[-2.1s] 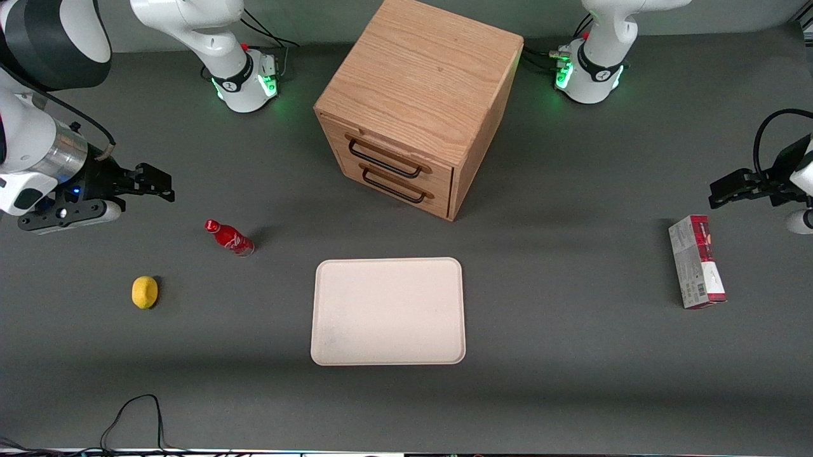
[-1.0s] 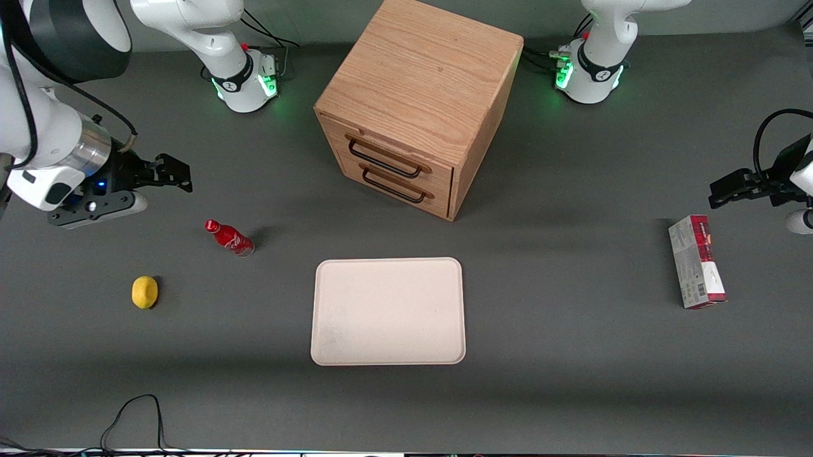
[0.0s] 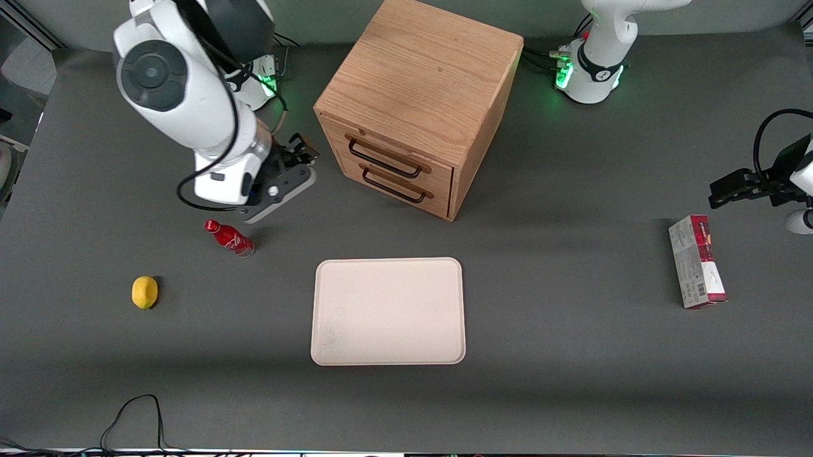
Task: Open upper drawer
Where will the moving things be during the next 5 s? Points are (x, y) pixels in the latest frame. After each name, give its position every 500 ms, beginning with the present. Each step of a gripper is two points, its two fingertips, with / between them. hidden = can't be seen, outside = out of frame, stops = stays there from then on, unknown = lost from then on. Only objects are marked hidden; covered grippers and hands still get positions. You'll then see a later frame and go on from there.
upper wooden drawer with black handle: (406, 113) (406, 113) (406, 113) (406, 113) (406, 113) (406, 113) (405, 115) (402, 121) (399, 128) (397, 131) (395, 136)
gripper: (270, 196)/(309, 170) (307, 196)/(343, 168) (342, 180)/(373, 150) (349, 184)/(378, 153) (350, 187)/(378, 157) (352, 189)/(379, 160) (356, 195)/(382, 166) (352, 203)/(377, 173) (345, 209)/(371, 179) (343, 213)/(369, 182) (345, 218)/(371, 188)

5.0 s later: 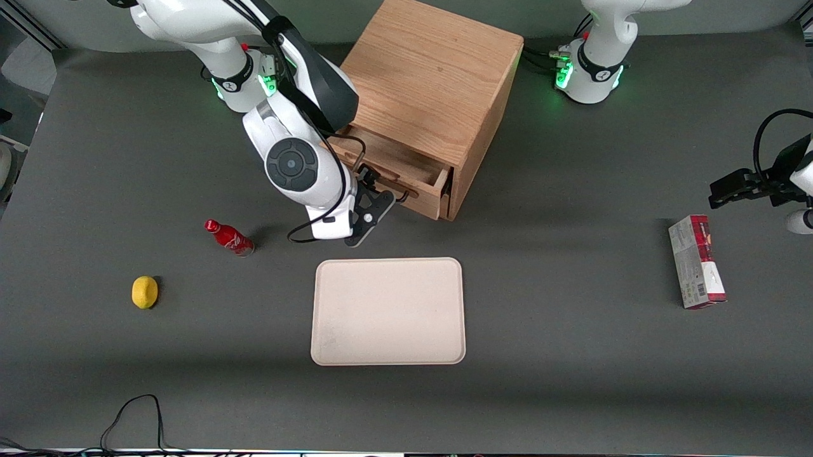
upper wooden drawer with black handle: (395, 136) (391, 144) (386, 152) (382, 160) (379, 165) (379, 166) (378, 167) (377, 170) (375, 174) (372, 181) (369, 186)
gripper: (345, 218)/(371, 187) (341, 228)/(367, 198) (338, 232)/(364, 203) (332, 242)/(359, 213) (328, 247)/(355, 218) (322, 248)/(349, 217) (322, 249)/(348, 218) (322, 249)/(348, 218) (318, 257)/(344, 225) (310, 263)/(336, 231) (305, 270)/(332, 238)

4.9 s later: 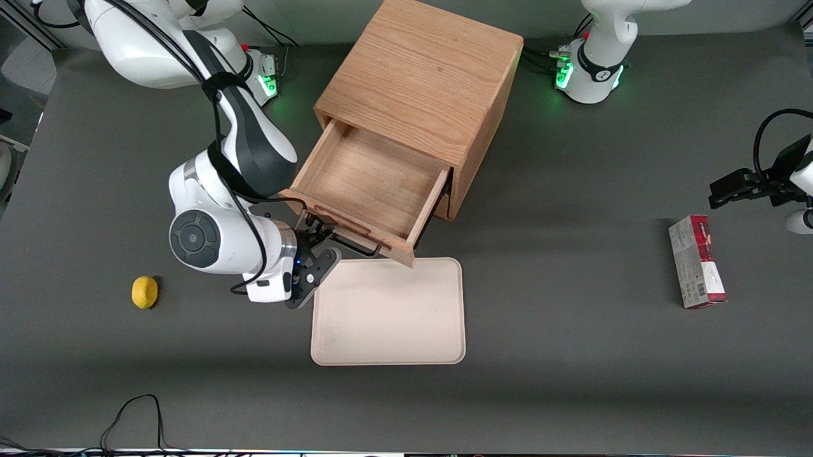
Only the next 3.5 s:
gripper: (308, 268)/(334, 236) (299, 274)/(326, 243) (289, 280)/(317, 249) (260, 292)/(291, 261) (209, 275)/(244, 250) (187, 226)/(229, 209) (146, 189)/(188, 177) (118, 193)/(161, 183)

